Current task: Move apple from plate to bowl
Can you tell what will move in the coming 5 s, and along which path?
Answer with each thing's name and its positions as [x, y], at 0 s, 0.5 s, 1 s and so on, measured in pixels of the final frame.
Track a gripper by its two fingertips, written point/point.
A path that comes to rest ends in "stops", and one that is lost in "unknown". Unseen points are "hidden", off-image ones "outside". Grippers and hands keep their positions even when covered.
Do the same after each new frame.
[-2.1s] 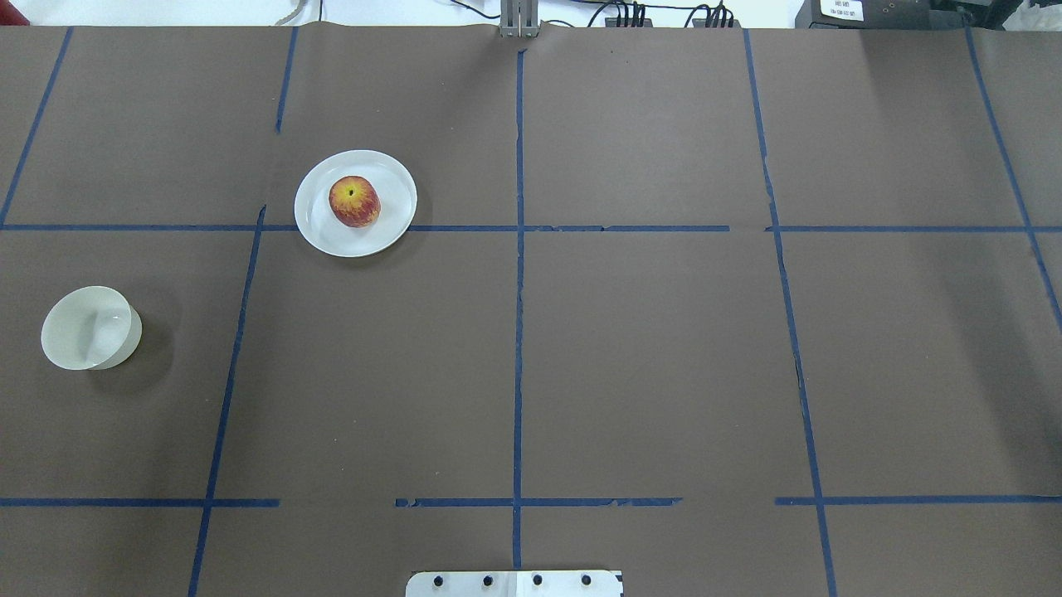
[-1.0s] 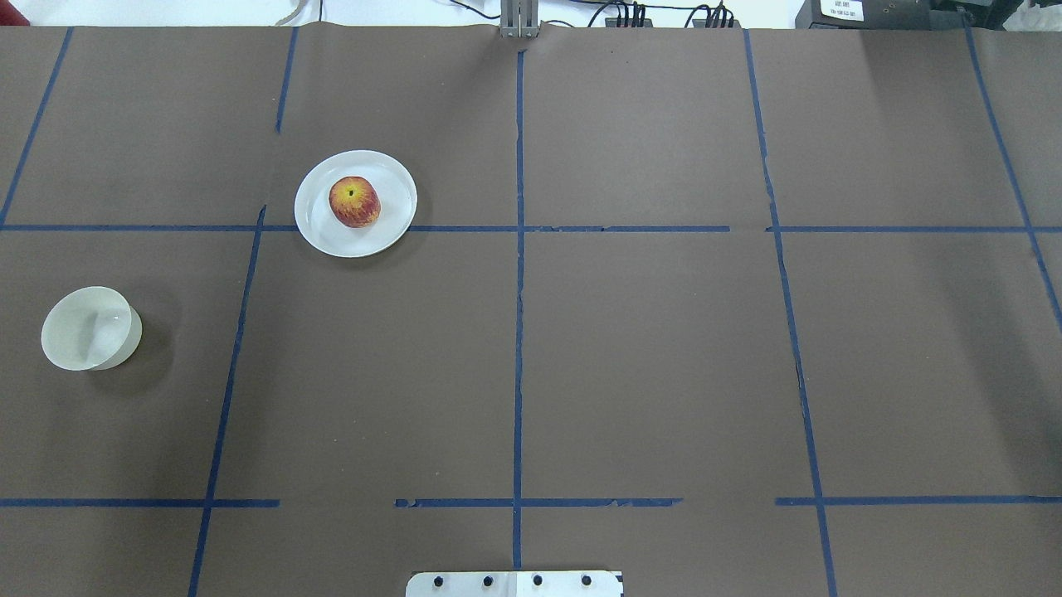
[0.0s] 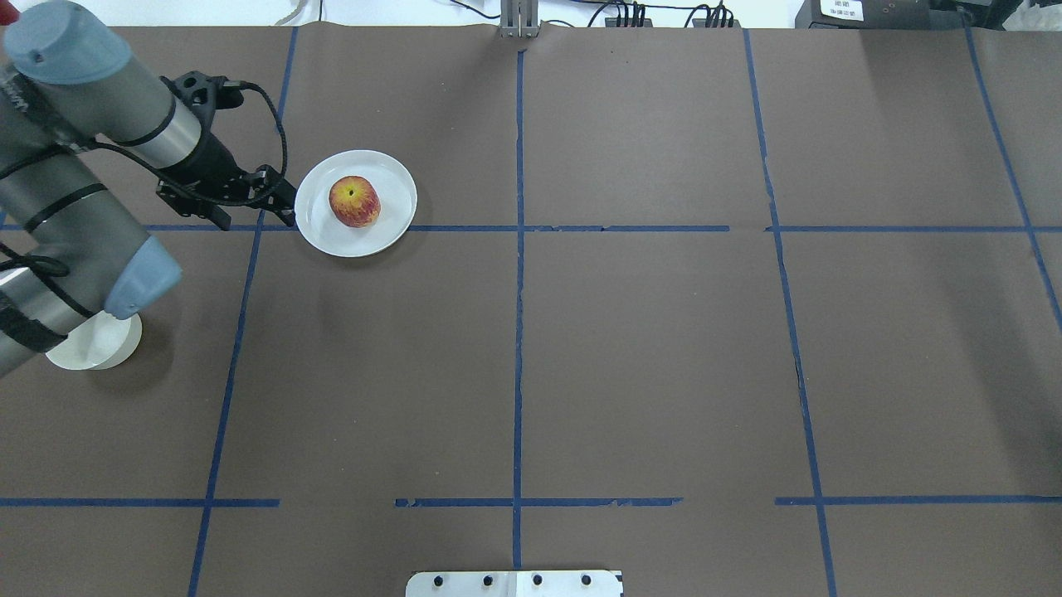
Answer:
red and yellow apple: [353, 201] [353, 201] [353, 201] [353, 201] [336, 206] [282, 221] [228, 235] [169, 258] [94, 306] [66, 326] [80, 322]
robot's left gripper: [231, 223]/[290, 219] [292, 200]/[350, 192] [317, 188]/[374, 180] [327, 197]/[383, 191] [332, 208]/[386, 202] [339, 204]/[380, 199] [268, 200]/[314, 195] [125, 277]/[172, 279] [45, 326]/[91, 330] [56, 321]/[101, 324] [61, 319]/[107, 322]

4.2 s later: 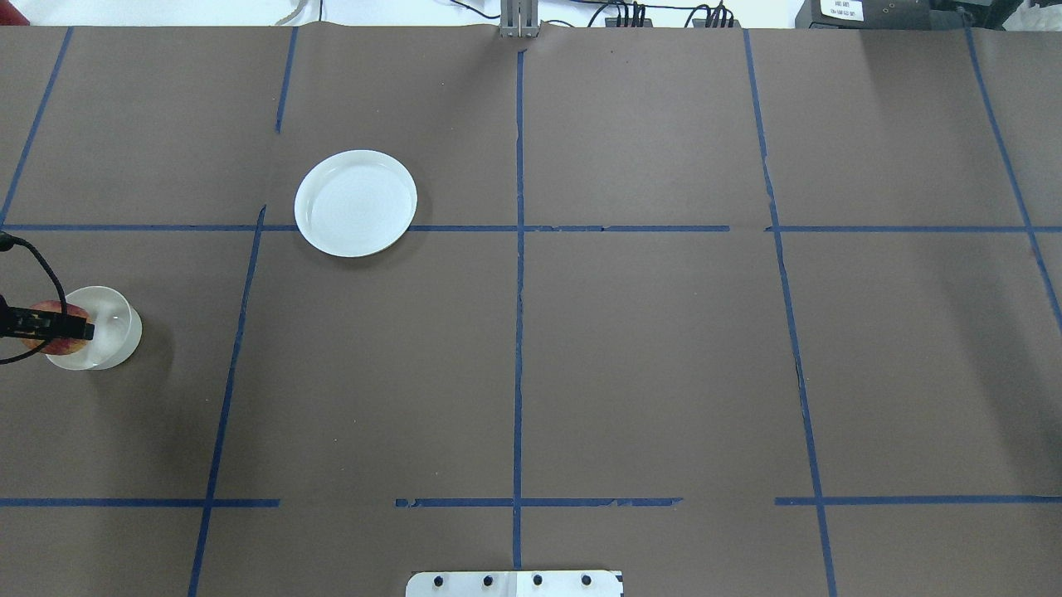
red and yellow apple: [58, 328] [72, 324] [86, 320] [98, 317] stops
robot's left gripper: [45, 327]/[91, 330] [61, 319]/[106, 322] [65, 317]/[111, 320] [65, 313]/[119, 316] [24, 299]/[79, 303] outside outside outside outside outside outside

